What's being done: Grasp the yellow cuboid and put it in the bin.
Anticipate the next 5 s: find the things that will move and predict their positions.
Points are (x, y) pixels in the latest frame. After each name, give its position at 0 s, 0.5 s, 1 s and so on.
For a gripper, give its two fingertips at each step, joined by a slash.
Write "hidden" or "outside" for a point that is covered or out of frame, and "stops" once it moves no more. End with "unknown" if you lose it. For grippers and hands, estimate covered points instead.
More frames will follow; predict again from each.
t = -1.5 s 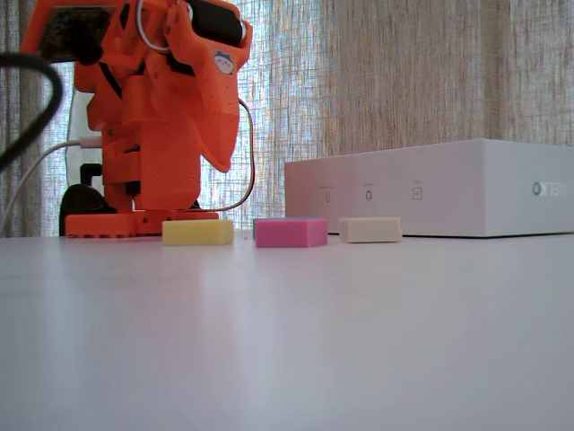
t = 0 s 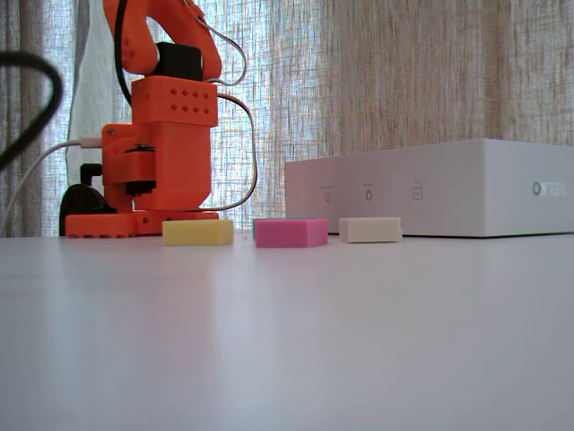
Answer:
yellow cuboid: (197, 233) (197, 233) (197, 233) (239, 167) (281, 102) (323, 37) (448, 67) hidden hidden hidden hidden
orange robot gripper: outside outside (210, 198)/(175, 207) (240, 144)/(227, 148) (270, 90)/(278, 89) (300, 36)/(330, 30) (431, 81)/(468, 58) (437, 132)/(506, 99) (355, 118)/(413, 67) (254, 89)/(289, 16) (225, 141)/(248, 94)

